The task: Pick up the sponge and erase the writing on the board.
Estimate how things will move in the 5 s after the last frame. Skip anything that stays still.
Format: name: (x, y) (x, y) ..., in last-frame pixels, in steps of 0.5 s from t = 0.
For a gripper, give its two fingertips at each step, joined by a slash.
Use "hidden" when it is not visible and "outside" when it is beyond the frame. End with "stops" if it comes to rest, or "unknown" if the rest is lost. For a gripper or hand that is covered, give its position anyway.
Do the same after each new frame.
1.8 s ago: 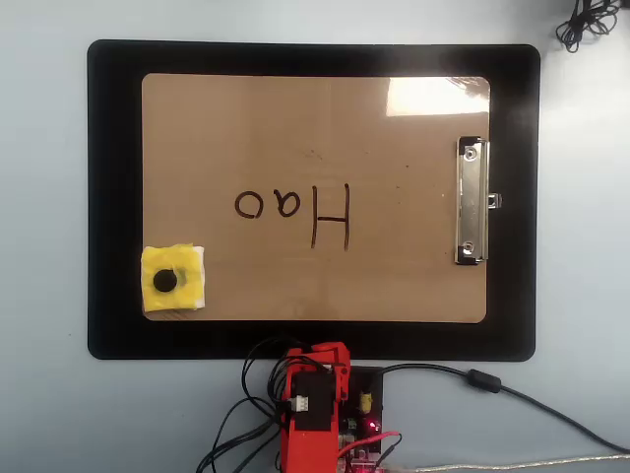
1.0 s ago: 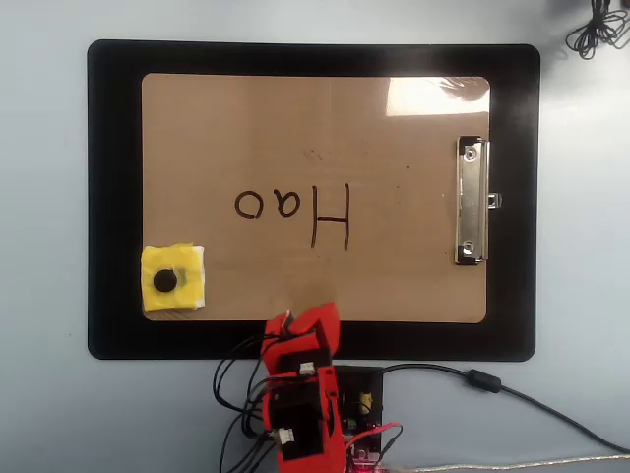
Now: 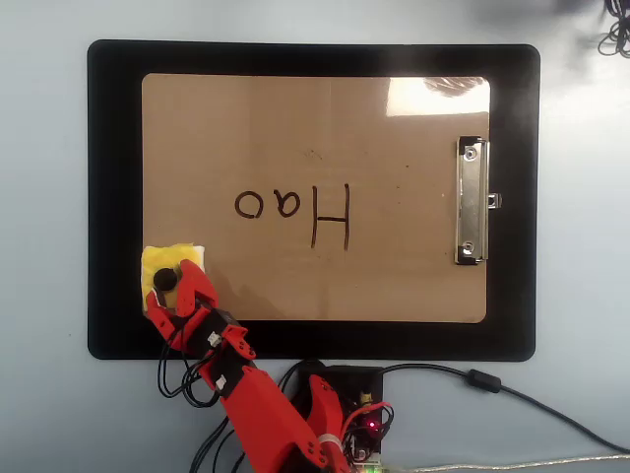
yellow sponge with black knob: (172, 279) (172, 279) (172, 270) (312, 279) (354, 254) (358, 233) (352, 222) (340, 245) (340, 217) (325, 203) (316, 218)
red robot gripper: (151, 294)/(183, 261) (150, 282)/(175, 257) (149, 268)/(172, 248) (295, 261)/(324, 260) (342, 228)/(369, 232) (351, 204)/(373, 209) (347, 194)/(367, 198) (335, 218)/(355, 221) (335, 190)/(354, 193) (319, 175)/(339, 177) (308, 192)/(328, 193)

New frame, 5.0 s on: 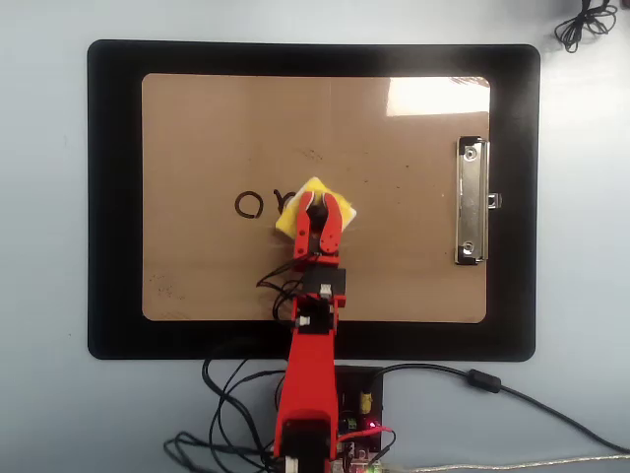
yellow sponge with black knob: (316, 218) (307, 202) (288, 188) (269, 174) (258, 203) (244, 215) (223, 187) (220, 232) (168, 252) (163, 267) (169, 269)
red robot gripper: (308, 192)/(328, 193) (298, 175)/(318, 176) (276, 164)/(296, 164) (254, 153)/(274, 151) (242, 182)/(261, 178) (225, 195)/(244, 189) (201, 168)/(221, 161) (197, 213)/(218, 204) (141, 233)/(161, 222) (133, 250)/(162, 233) (187, 276)/(212, 274)

